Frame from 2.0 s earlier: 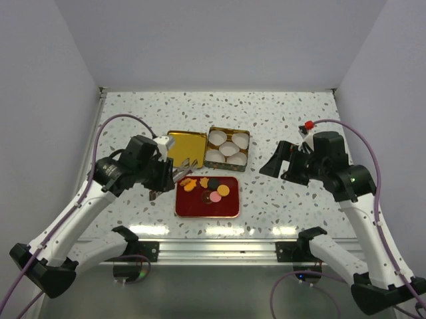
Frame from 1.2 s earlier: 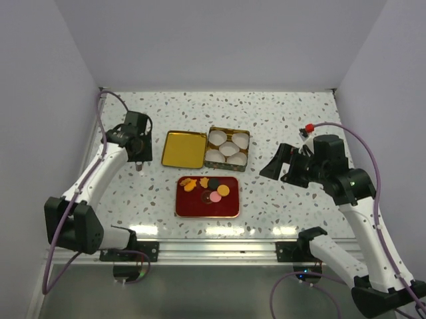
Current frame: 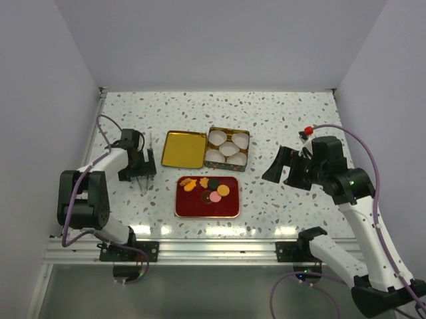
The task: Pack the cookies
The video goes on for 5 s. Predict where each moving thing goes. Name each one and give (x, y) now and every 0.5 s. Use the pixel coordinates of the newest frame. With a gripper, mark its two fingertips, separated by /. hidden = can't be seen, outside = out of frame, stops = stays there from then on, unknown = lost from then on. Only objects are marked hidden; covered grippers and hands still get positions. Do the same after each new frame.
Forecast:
metal tongs: (144, 163) (144, 163) (144, 163) (144, 163) (142, 162) (140, 146) (148, 141) (156, 154) (175, 179) (170, 190) (170, 192)
robot's left gripper: (131, 179)/(152, 175) (117, 142)/(141, 136) (131, 181)/(152, 174) (130, 186)/(152, 181) (135, 172)/(149, 169) (134, 159)/(147, 156) (141, 148)/(154, 146) (148, 164)/(160, 164) (169, 186)/(180, 188) (161, 195)/(172, 197) (163, 196)/(174, 199)
robot's right gripper: (264, 176)/(285, 181) (264, 175)/(284, 180) (263, 174)/(283, 179) (264, 174)/(285, 180) (264, 174)/(285, 180) (263, 177)/(284, 182) (253, 167)/(272, 173) (253, 171)/(271, 176) (255, 181)/(273, 187) (257, 184)/(275, 189) (258, 186)/(276, 192)

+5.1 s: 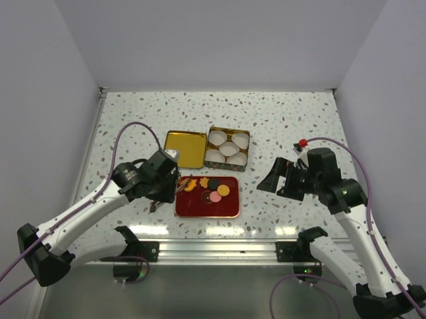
metal tongs: (170, 193) (171, 181) (173, 168) (185, 156) (203, 145) (206, 139) (199, 137) (183, 149) (172, 185) (170, 195) (171, 198)
orange swirl cookie: (185, 181) (186, 167) (187, 150) hidden hidden hidden (219, 137) stops
robot's left gripper: (163, 196)/(174, 198) (165, 198)/(173, 199) (167, 179)/(174, 180) (191, 147)/(197, 148) (205, 146)/(210, 148) (200, 139)/(208, 141) (198, 137)/(207, 140) (173, 153)/(184, 156) (165, 194)/(175, 197) (163, 199)/(173, 202) (163, 202)/(173, 205)
robot's right gripper: (258, 186)/(277, 192) (258, 186)/(277, 192) (258, 184)/(277, 189) (258, 183)/(277, 188) (262, 184)/(283, 189) (265, 184)/(286, 190) (263, 183)/(283, 190) (255, 173)/(274, 180) (251, 171)/(269, 178) (254, 178)/(273, 184) (254, 178)/(273, 184)

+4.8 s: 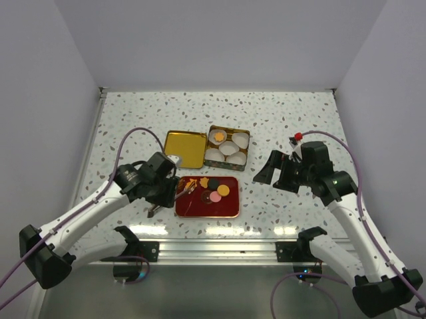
metal tongs: (170, 197) (172, 198) (189, 182) (210, 161) (229, 143) (228, 143) (226, 145) (224, 145) (200, 161) (180, 186) (179, 194)
orange fish cookie: (190, 185) (189, 184) (204, 168) (222, 149) (238, 132) (236, 132) (237, 134) (240, 142) stops
robot's left gripper: (163, 202)/(173, 204) (165, 202)/(174, 205) (176, 175)/(184, 177) (205, 152)/(212, 154) (222, 146)/(229, 148) (220, 146)/(227, 148) (219, 148)/(226, 150) (217, 145)/(227, 148) (192, 156)/(203, 159) (172, 192)/(182, 193) (173, 199)/(182, 200)
robot's right gripper: (254, 178)/(273, 184) (254, 179)/(273, 185) (256, 182)/(276, 188) (256, 183)/(275, 189) (261, 179)/(281, 184) (261, 180)/(282, 184) (260, 179)/(282, 184) (259, 179)/(280, 185) (257, 184)/(276, 190) (254, 187)/(272, 193) (256, 192)/(274, 198)

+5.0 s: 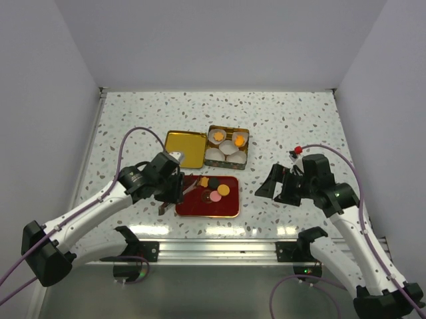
metal tongs: (178, 195) (186, 193) (187, 184) (197, 158) (209, 156) (213, 152) (202, 158) (189, 181) (192, 194) (194, 198) (199, 183)
orange flower cookie: (204, 181) (205, 181) (208, 174) (216, 145) (224, 148) stops
black round cookie: (213, 183) (214, 183) (214, 183) (214, 183) (214, 183) (214, 183) (214, 183) (214, 183) (214, 183) (213, 182) (217, 169)
robot's left gripper: (173, 199)/(183, 200) (181, 200)/(187, 201) (182, 189)/(187, 190) (192, 163)/(198, 164) (206, 160)/(211, 161) (207, 157)/(218, 160) (194, 154)/(205, 156) (179, 190)/(189, 194) (184, 201)/(194, 205) (186, 202)/(195, 206) (194, 184)/(202, 188)
robot's right gripper: (256, 193)/(274, 199) (256, 194)/(274, 199) (256, 194)/(274, 200) (256, 192)/(275, 198) (259, 189)/(280, 192) (260, 189)/(281, 192) (259, 191)/(279, 195) (257, 197)/(276, 203) stops

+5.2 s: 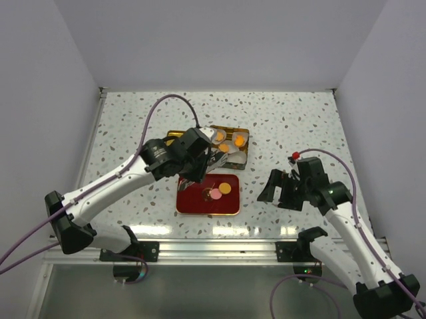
metal tongs: (203, 170) (200, 160) (203, 157) (202, 153) (191, 167) (184, 184) (189, 195) (196, 194) (201, 194) (206, 194) (214, 174)
black round cookie: (220, 158) (212, 151) (212, 156) (212, 158) (212, 158) (212, 158) (212, 158) (212, 158) hidden hidden hidden
orange round cookie: (225, 188) (225, 188) (225, 188) (225, 188) (225, 188) (225, 188) (225, 188) (225, 188) (225, 188) (226, 187) (235, 161)
robot's left gripper: (195, 173)/(204, 177) (191, 163)/(199, 165) (194, 161)/(206, 165) (191, 156)/(204, 159) (178, 167)/(191, 168) (176, 192)/(187, 195) (183, 201)/(194, 205) (187, 195)/(199, 199) (193, 194)/(204, 199) (201, 198)/(206, 200) (208, 184)/(212, 186)
robot's right gripper: (258, 199)/(278, 205) (257, 196)/(277, 203) (255, 192)/(275, 198) (254, 190)/(273, 196) (248, 189)/(267, 195) (269, 189)/(288, 198) (271, 189)/(290, 199) (268, 190)/(288, 198) stops

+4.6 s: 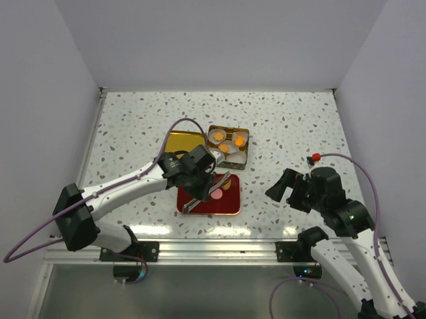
metal tongs: (206, 192) (217, 167) (220, 160) (222, 159) (206, 148) (155, 149) (140, 158) (145, 165) stops
orange round cookie: (226, 184) (238, 152) (239, 147) hidden (230, 157) stops
robot's left gripper: (202, 197)/(206, 199) (211, 175)/(216, 177) (217, 165)/(221, 167) (217, 165)/(224, 168) (206, 156)/(216, 159) (138, 155)/(151, 153) (133, 165)/(145, 162) (140, 179)/(154, 176) (135, 175)/(156, 170) (143, 138)/(162, 134) (161, 142)/(175, 140)
robot's right gripper: (266, 192)/(286, 199) (266, 193)/(286, 199) (267, 194)/(287, 200) (269, 197)/(290, 202) (269, 197)/(290, 202) (271, 201)/(291, 206) (274, 201)/(296, 205) (273, 198)/(296, 202) (270, 196)/(294, 199) (265, 192)/(288, 195) (263, 187)/(286, 189)

